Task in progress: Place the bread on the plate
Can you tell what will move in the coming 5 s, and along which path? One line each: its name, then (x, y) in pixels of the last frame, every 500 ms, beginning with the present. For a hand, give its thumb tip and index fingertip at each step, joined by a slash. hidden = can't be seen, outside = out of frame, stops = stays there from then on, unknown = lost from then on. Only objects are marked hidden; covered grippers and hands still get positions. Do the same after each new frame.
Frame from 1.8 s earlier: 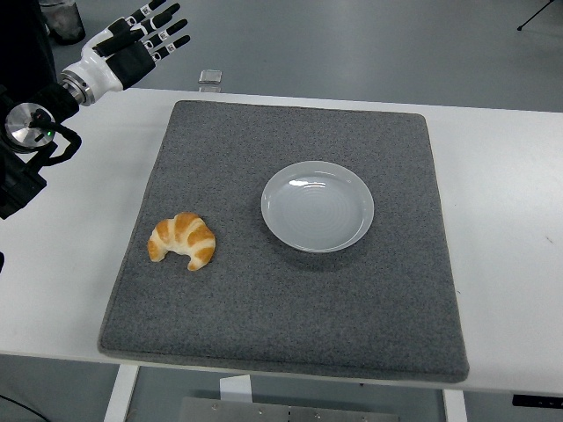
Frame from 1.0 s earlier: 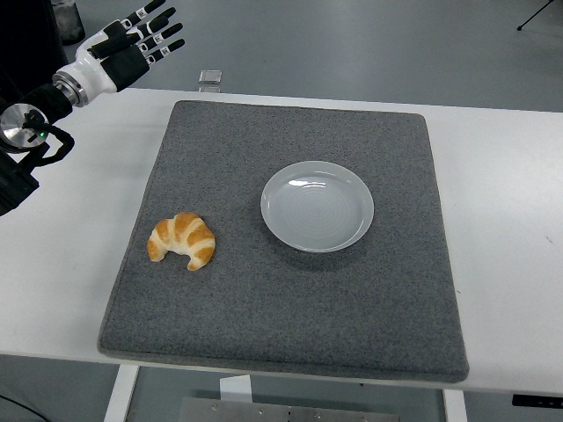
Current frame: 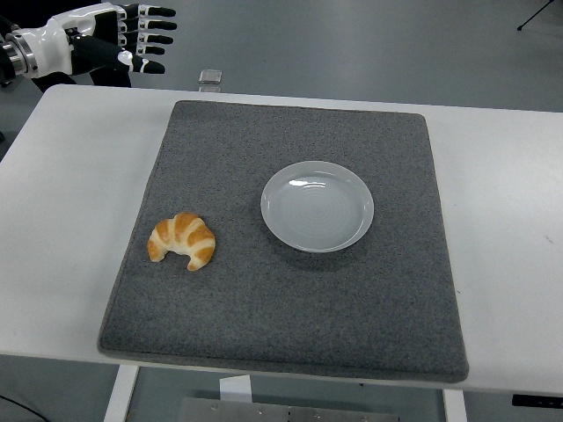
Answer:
croissant: (182, 239) (182, 239) (182, 239) (182, 239) (182, 239) (182, 239) (183, 239) (183, 239) (183, 238) (182, 232) (177, 226)
white and black robot hand: (165, 69)/(176, 12) (144, 102)/(177, 33) (132, 144)/(179, 70) (137, 195)/(184, 127) (154, 242)/(200, 183) (167, 255)/(213, 197) (174, 255)/(216, 199) (177, 258)/(217, 207) (180, 258)/(217, 217) (183, 247)/(211, 221) (177, 238)/(205, 216)

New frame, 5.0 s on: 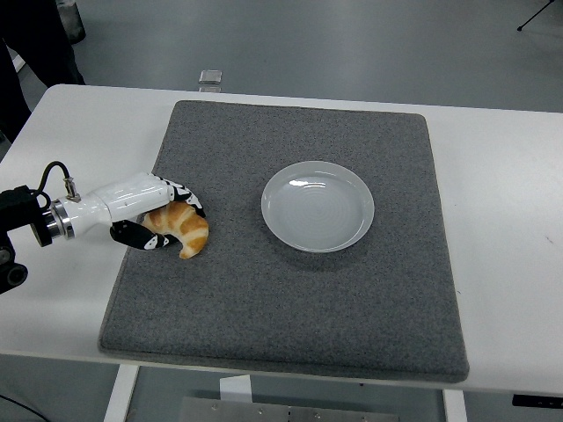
croissant: (177, 226) (191, 151) (218, 103) (267, 102) (308, 129) (311, 175) (308, 203) (307, 211) (307, 208) stops
white and black robot hand: (177, 238)/(205, 216) (191, 165)/(221, 142) (218, 119)/(249, 95) (267, 117)/(300, 94) (307, 145)/(340, 123) (310, 188)/(340, 170) (307, 214)/(335, 198) (307, 221)/(335, 205) (305, 224)/(350, 188) (297, 207)/(344, 147) (275, 133)/(298, 59)

